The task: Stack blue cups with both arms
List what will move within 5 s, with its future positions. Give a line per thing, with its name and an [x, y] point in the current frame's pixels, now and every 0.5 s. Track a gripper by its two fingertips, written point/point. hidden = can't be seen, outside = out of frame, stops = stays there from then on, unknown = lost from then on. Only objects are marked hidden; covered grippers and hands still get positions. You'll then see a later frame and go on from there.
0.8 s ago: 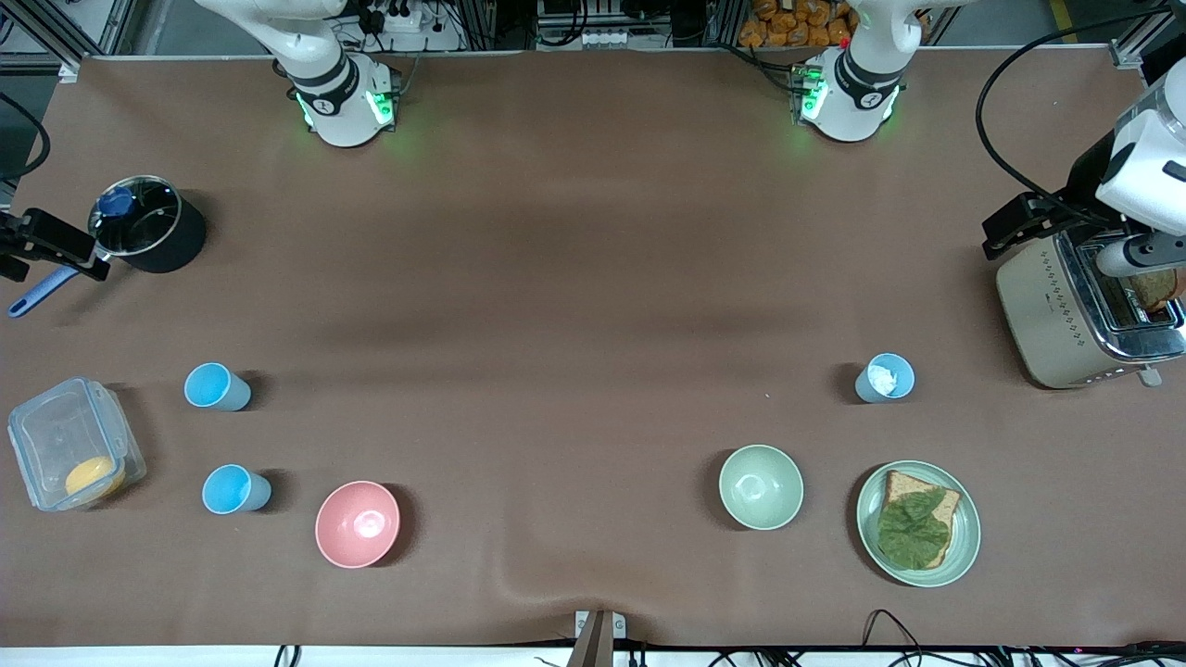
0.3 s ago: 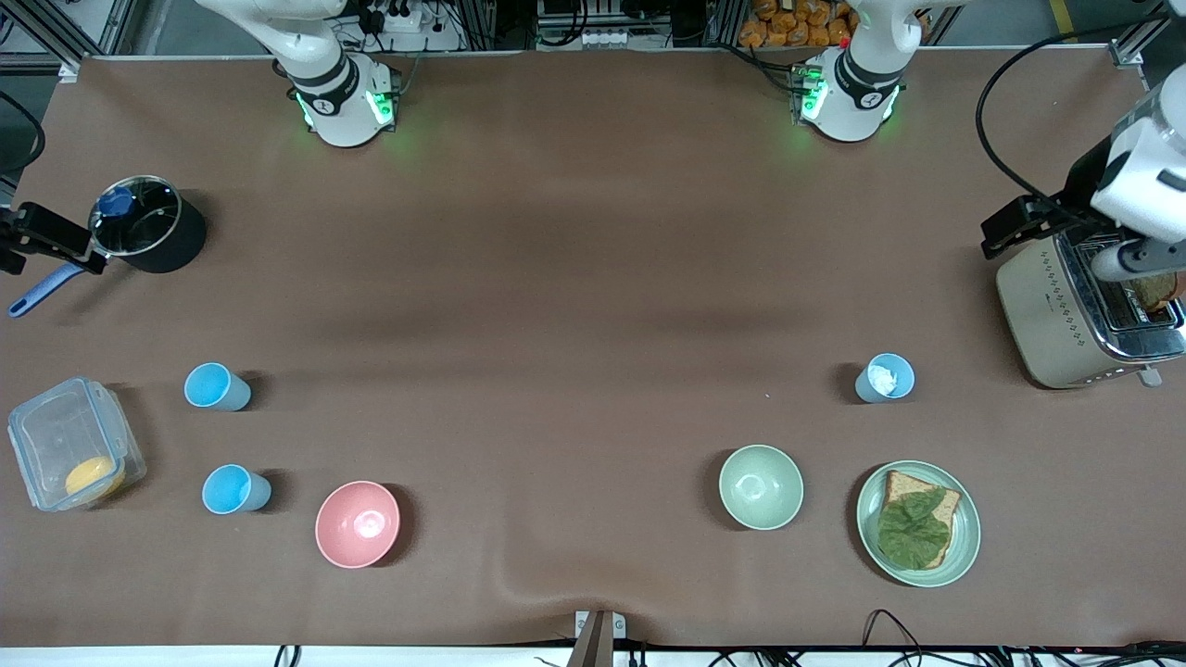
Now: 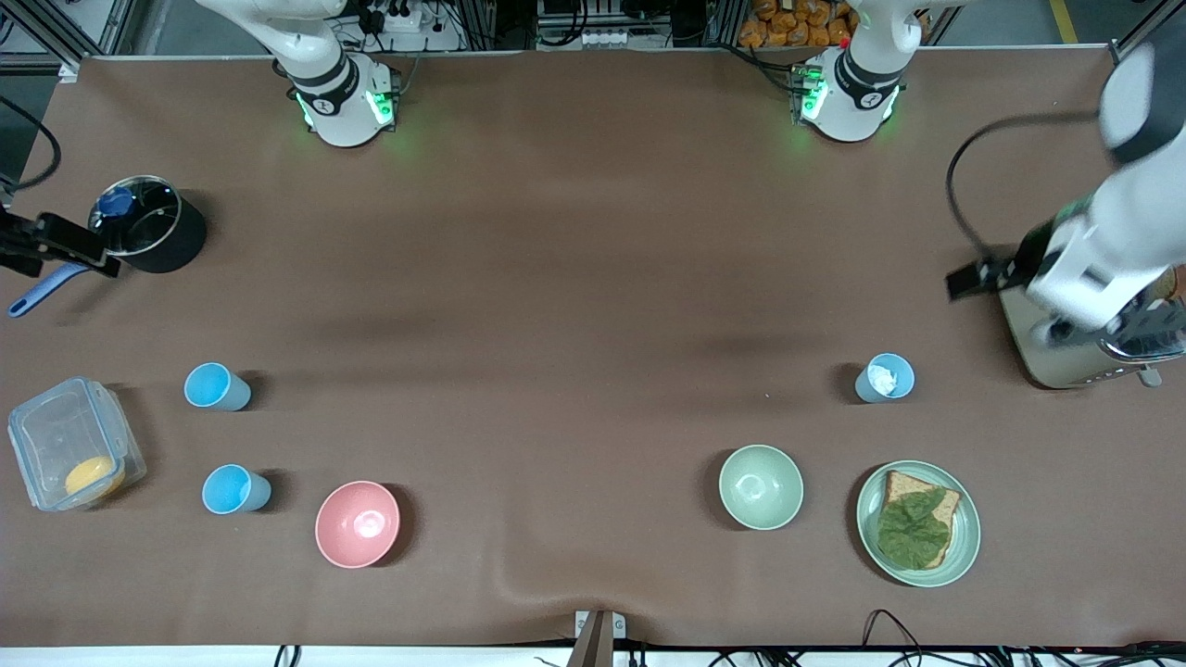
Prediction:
blue cup with white contents: [886, 378] [886, 378] [886, 378] [886, 378] [797, 378] [669, 361] [600, 332] [585, 322] stops
empty blue cup: [217, 387] [217, 387] [217, 387] [217, 387] [217, 387] [217, 387] [217, 385] [245, 391] [362, 376] [474, 352] [554, 330]
robot's left gripper: [952, 297]/[1022, 286] [925, 371]/[980, 360] [896, 371]/[946, 361] [891, 373]/[917, 368] [849, 382]/[851, 382] [676, 359]/[677, 358] [609, 326]/[611, 326] [590, 330]/[606, 322] [625, 347]/[673, 317] [809, 350]/[864, 316] [944, 304]/[1009, 275]
robot's right gripper: [45, 271]/[116, 272] [113, 355]/[172, 358] [147, 402]/[200, 396] [146, 409]/[195, 399] [164, 403]/[210, 392] [189, 389]/[210, 382] [198, 389]/[199, 388] [205, 398]/[207, 397] [343, 389]/[345, 388] [472, 353]/[473, 352] [538, 336]/[540, 335]

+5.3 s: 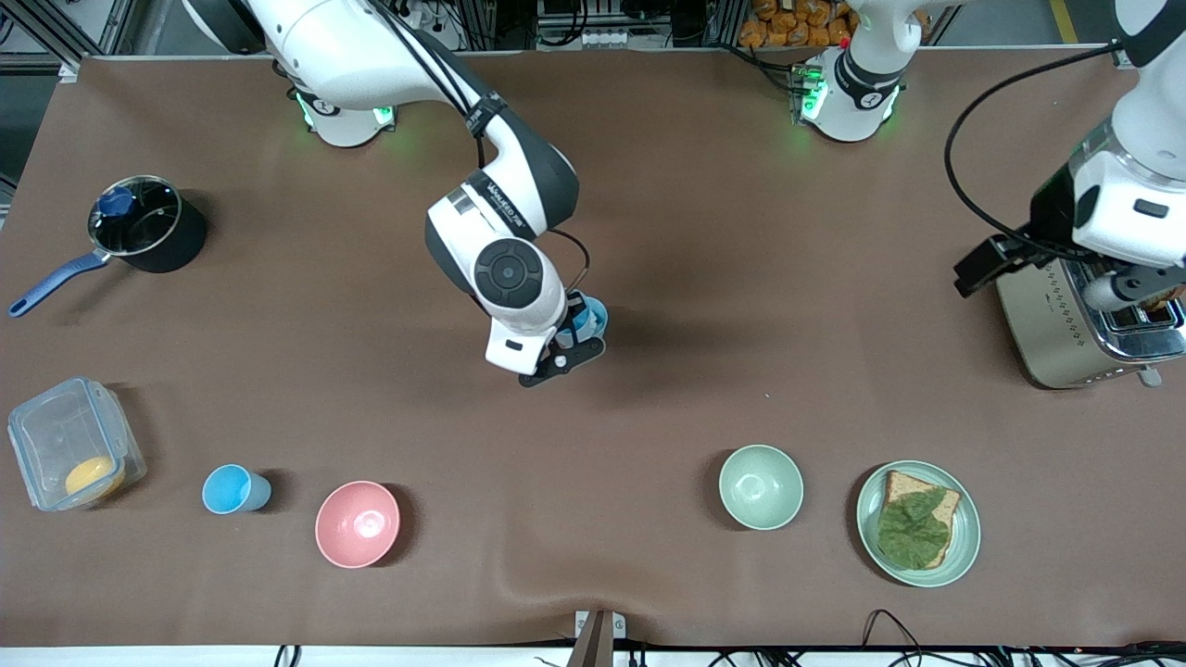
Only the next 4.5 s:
robot's left gripper: [963, 291]/[1031, 264] [974, 263]/[1046, 241] [1010, 258]/[1082, 237] [1008, 252]/[1082, 236] [1010, 247]/[1086, 231] [1009, 246]/[1084, 231] [1006, 245]/[1081, 230] [1006, 242]/[1082, 227] stops
robot's right gripper: [548, 328]/[550, 327] [563, 315]/[565, 314] [564, 312]/[566, 311] [556, 315]/[577, 308] [539, 326]/[591, 310] [405, 366]/[464, 349] [216, 360]/[279, 347] [139, 259]/[210, 251] [118, 246]/[191, 239] [88, 241]/[161, 235]

